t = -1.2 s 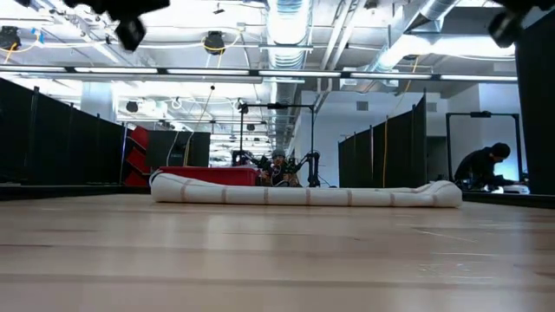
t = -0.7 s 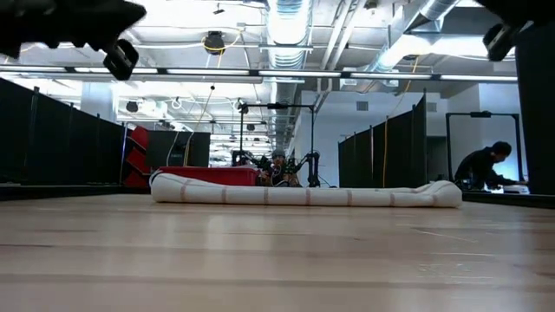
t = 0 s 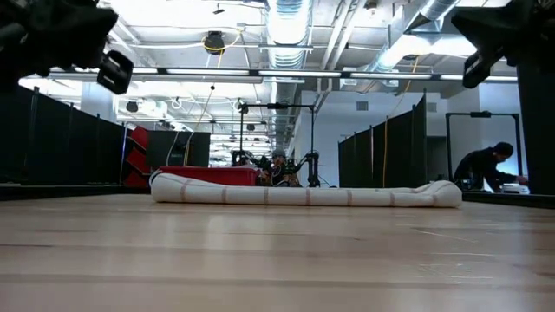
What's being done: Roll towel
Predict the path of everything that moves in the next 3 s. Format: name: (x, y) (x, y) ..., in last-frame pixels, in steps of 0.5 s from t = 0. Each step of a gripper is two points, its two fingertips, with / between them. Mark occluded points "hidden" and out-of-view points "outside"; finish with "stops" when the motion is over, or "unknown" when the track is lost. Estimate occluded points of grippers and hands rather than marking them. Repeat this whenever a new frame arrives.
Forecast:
robot's left gripper: (116, 18)/(116, 18) (106, 37)/(106, 37) (130, 64)/(130, 64) (136, 71)/(136, 71) stops
robot's right gripper: (451, 20)/(450, 21) (444, 65)/(444, 66) (433, 83)/(432, 83) stops

